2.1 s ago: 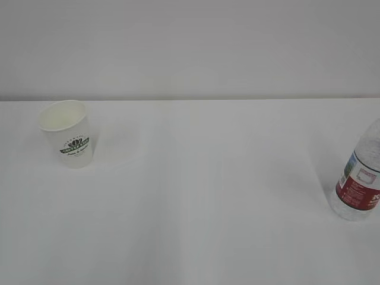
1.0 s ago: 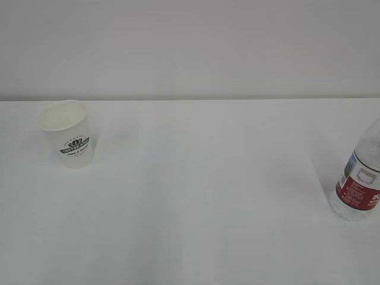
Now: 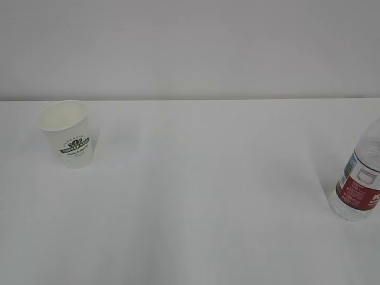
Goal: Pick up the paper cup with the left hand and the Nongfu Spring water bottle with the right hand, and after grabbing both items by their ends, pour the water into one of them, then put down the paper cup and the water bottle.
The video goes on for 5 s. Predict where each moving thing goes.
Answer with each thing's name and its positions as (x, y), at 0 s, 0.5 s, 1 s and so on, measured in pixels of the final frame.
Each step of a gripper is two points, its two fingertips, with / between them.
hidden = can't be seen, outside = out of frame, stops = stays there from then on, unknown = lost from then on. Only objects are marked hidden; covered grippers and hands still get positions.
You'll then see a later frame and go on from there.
robot's left gripper: outside outside outside outside outside outside outside outside outside outside/(4, 76) outside/(11, 113)
robot's right gripper: outside outside outside outside outside outside outside outside outside (369, 61)/outside (368, 115)/outside

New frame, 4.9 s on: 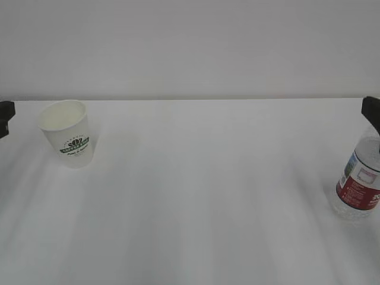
robot's left gripper: outside/(11, 107) outside/(7, 131) outside/(15, 146) outside/(23, 153) (10, 169)/(35, 170) (13, 197)/(37, 198) (17, 198)/(41, 201) (24, 191)/(48, 197) (26, 192)/(49, 197) (30, 181)/(53, 187) (30, 180)/(53, 185)
robot's right gripper: (365, 109)/outside (377, 140)/outside outside (376, 159)/outside (374, 167)/outside (365, 176)/outside (362, 180)/outside (363, 180)/outside (361, 181)/outside (347, 205)/outside (357, 203)/outside

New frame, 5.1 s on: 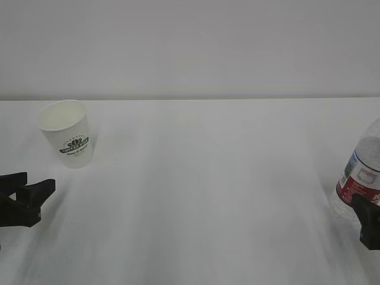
clear water bottle with red label: (365, 169) (365, 169) (365, 169) (365, 167) (364, 166) (363, 163) (363, 159) (362, 163) (364, 162) (369, 148) (372, 133)
robot's right gripper: (357, 203)/outside (354, 193)/outside (345, 193)/outside (341, 178)/(379, 174) (339, 168)/(378, 165) (340, 173)/(374, 168) (340, 173)/(374, 165) (336, 172)/(369, 169) (337, 169)/(369, 166) (339, 159)/(372, 156) (348, 141)/outside

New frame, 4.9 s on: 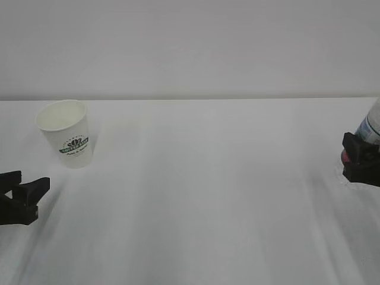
white paper cup: (68, 134) (68, 134) (68, 134) (68, 134) (68, 134) (68, 134) (68, 134) (70, 127) (73, 123) (74, 122) (84, 113)
clear water bottle with red label: (373, 135) (367, 122) (364, 117) (364, 116) (364, 117) (364, 118) stops
robot's left gripper: (24, 178)/(47, 184) (24, 177)/(47, 183) (24, 177)/(48, 183) (32, 154)/(63, 164) (34, 143)/(66, 152) (40, 144)/(71, 151) (50, 147)/(79, 154) (57, 129)/(85, 136) (64, 134)/(91, 140) (67, 136)/(94, 141) (79, 119)/(104, 125)
robot's right gripper: (347, 140)/outside (340, 131)/(375, 125) (335, 123)/(369, 115) (335, 127)/(369, 119) (335, 128)/(368, 120) (335, 128)/(368, 120) (334, 128)/(368, 120) (334, 128)/(368, 120) (334, 128)/(368, 120) (334, 128)/(368, 120) (334, 132)/(368, 124)

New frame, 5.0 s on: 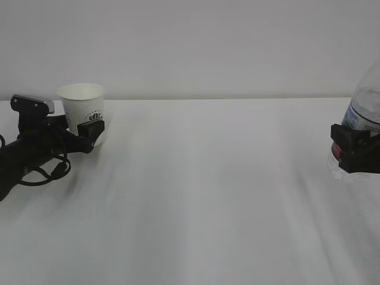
white paper cup: (84, 113) (87, 113) (91, 112) (87, 105) (100, 110) (139, 122) (168, 128) (185, 129) (194, 135) (209, 144) (214, 147)
clear water bottle with red label: (364, 121) (364, 121) (364, 121) (364, 121) (364, 120) (364, 116) (365, 108) (366, 95) (356, 66) (350, 65) (332, 63)
robot's left gripper: (79, 119)/(104, 125) (83, 119)/(105, 124) (87, 116)/(109, 123) (80, 107)/(103, 117) (94, 108)/(113, 122) (129, 119)/(145, 140) (168, 130)/(184, 154) (180, 132)/(197, 155) (190, 138)/(207, 164) (202, 147)/(220, 176) (206, 148)/(223, 179)
robot's right gripper: (334, 132)/(368, 124) (334, 133)/(367, 125) (334, 133)/(367, 125) (334, 133)/(367, 125) (333, 134)/(367, 125) (331, 136)/(364, 126) (335, 126)/(369, 112) (336, 114)/(369, 97) (325, 92)/(356, 68) (321, 94)/(350, 67) (304, 93)/(331, 62)

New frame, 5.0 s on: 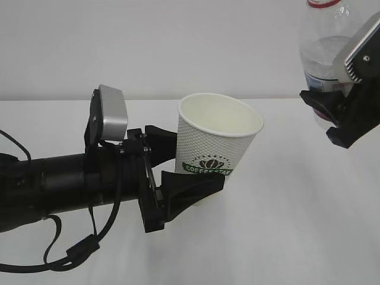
white paper cup: (214, 147) (215, 150) (216, 150) (219, 151) (233, 142) (243, 147) (242, 141) (240, 137) stops
clear water bottle with red label: (332, 63) (330, 45) (325, 43) (325, 44) (324, 46) (323, 51) (321, 54) (319, 51) (319, 44) (321, 41) (322, 35)
robot's left gripper: (206, 148)/(223, 179) (207, 151)/(224, 183) (207, 152)/(224, 183) (209, 153)/(225, 186) (231, 148)/(245, 186) (235, 149)/(250, 187) (231, 140)/(248, 174) stops
robot's right gripper: (304, 93)/(331, 62) (304, 69)/(330, 35) (300, 69)/(320, 29) (300, 70)/(320, 29) (300, 71)/(318, 30) (304, 76)/(318, 34) (305, 79)/(315, 35) (307, 62)/(316, 16) (308, 60)/(315, 14) (309, 60)/(313, 15) (312, 47)/(315, 0)

